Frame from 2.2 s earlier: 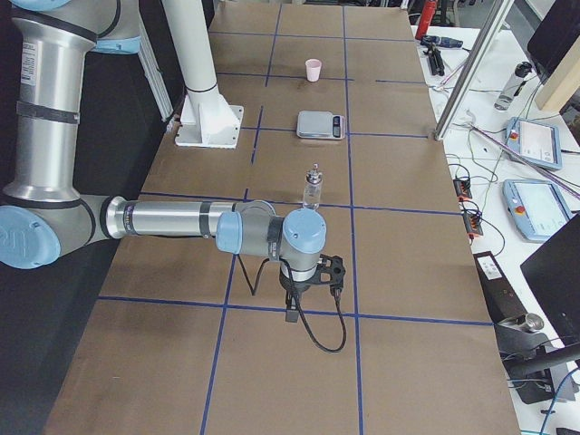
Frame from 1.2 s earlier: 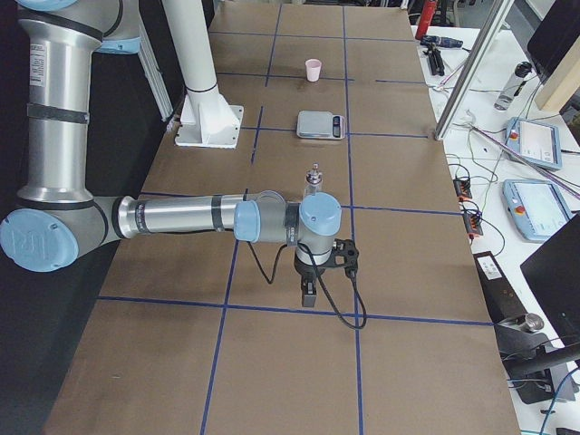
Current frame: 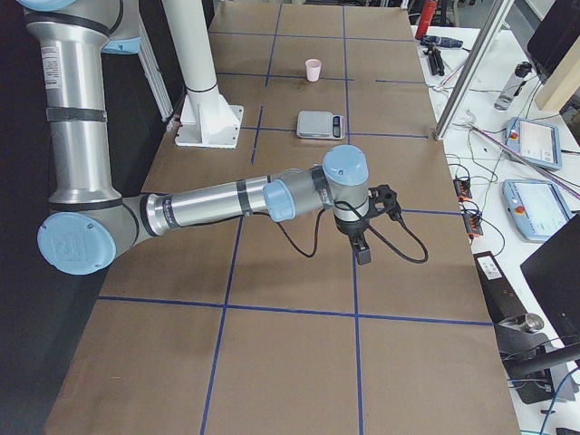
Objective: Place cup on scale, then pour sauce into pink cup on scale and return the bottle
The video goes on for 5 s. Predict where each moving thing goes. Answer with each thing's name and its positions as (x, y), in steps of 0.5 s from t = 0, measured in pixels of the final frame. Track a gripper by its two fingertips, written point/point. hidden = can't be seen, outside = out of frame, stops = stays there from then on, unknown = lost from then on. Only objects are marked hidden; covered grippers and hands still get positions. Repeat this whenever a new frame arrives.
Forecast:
pink cup: (313, 70) (313, 70) (313, 70) (313, 70) (313, 70) (315, 71) (318, 78) (321, 104) (324, 113) stops
left gripper: outside outside (323, 53)/(323, 50) (319, 57)/(319, 54) (315, 62)/(315, 59) (316, 64)/(316, 61) (319, 71)/(319, 67) (321, 97)/(321, 93) (324, 105)/(324, 101) (325, 102)/(324, 98) (326, 99)/(325, 95)

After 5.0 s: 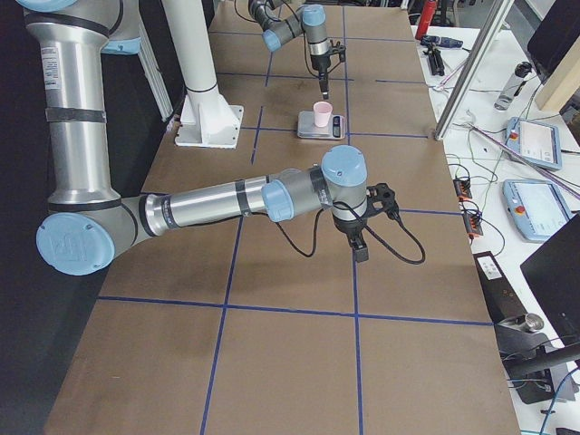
right gripper: (362, 261)/(362, 256) (343, 220)/(343, 209) (324, 179)/(325, 162) (307, 153)/(309, 132) (300, 176)/(301, 154) (299, 188)/(300, 167) (303, 194)/(304, 172) (307, 198)/(308, 177) (314, 193)/(312, 172) stops

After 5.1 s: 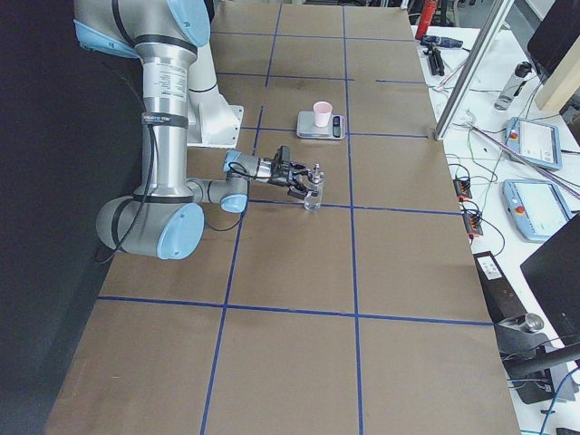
clear glass sauce bottle: (314, 189) (316, 182) (319, 175) (321, 166) (323, 155) (325, 144) (328, 126) (330, 120) stops
right gripper: (317, 194)/(314, 174) (320, 186)/(317, 167) (323, 178)/(320, 160) (326, 168)/(322, 152) (328, 156)/(324, 142) (330, 144)/(325, 132) (334, 123)/(328, 118) (336, 112)/(328, 113) (336, 107)/(328, 115) stops

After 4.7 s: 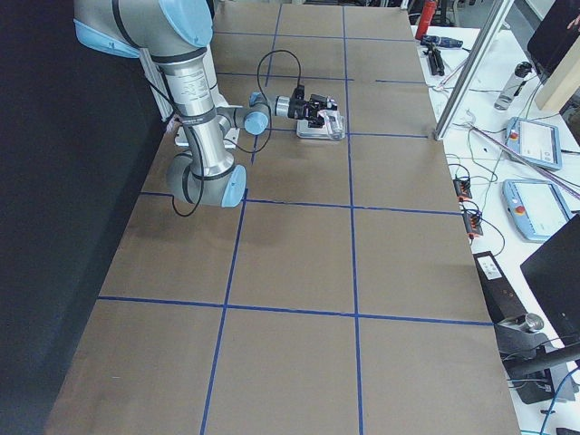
right gripper: (337, 107)/(327, 120) (336, 106)/(326, 119) (334, 105)/(325, 119) (334, 105)/(325, 118) (333, 104)/(325, 118) (333, 104)/(324, 117) (333, 105)/(324, 116) (333, 105)/(324, 115) (332, 106)/(324, 112) (330, 108)/(323, 106) (330, 114)/(323, 106)

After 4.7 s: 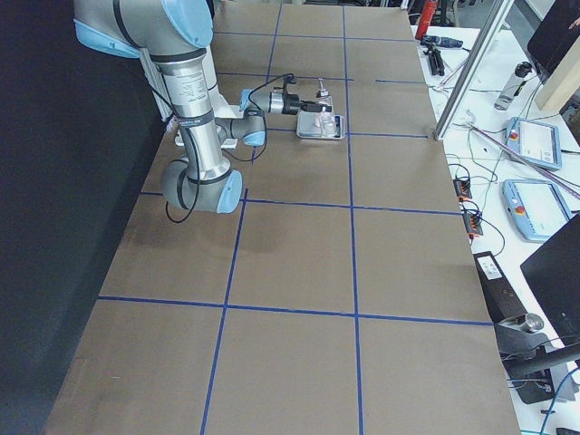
clear glass sauce bottle: (325, 111) (325, 116) (324, 130) (324, 161) (322, 173) (321, 178) (320, 181) (320, 184) (320, 186) stops
right gripper: (330, 109)/(323, 104) (329, 117)/(324, 107) (329, 133)/(325, 119) (330, 164)/(325, 147) (327, 176)/(325, 159) (326, 181)/(324, 164) (325, 185)/(323, 168) (325, 187)/(323, 170) (325, 190)/(323, 172) (323, 194)/(322, 173) (320, 196)/(321, 174)

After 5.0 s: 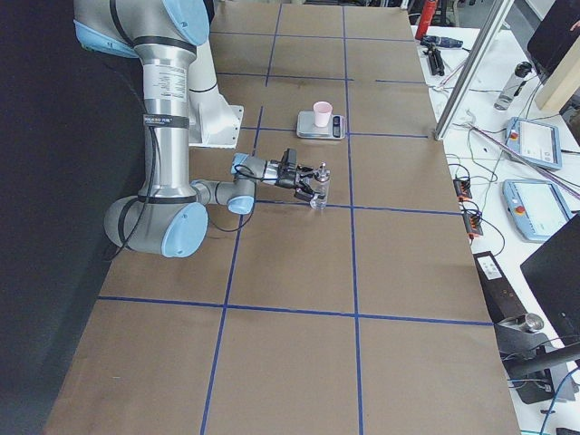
right gripper: (321, 197)/(322, 174) (317, 193)/(318, 172) (314, 189)/(315, 169) (310, 186)/(311, 167) (310, 194)/(310, 175) (309, 202)/(309, 184) (322, 209)/(323, 194) (348, 214)/(353, 204) (375, 221)/(382, 214) (385, 240)/(395, 225) (396, 259)/(409, 237)

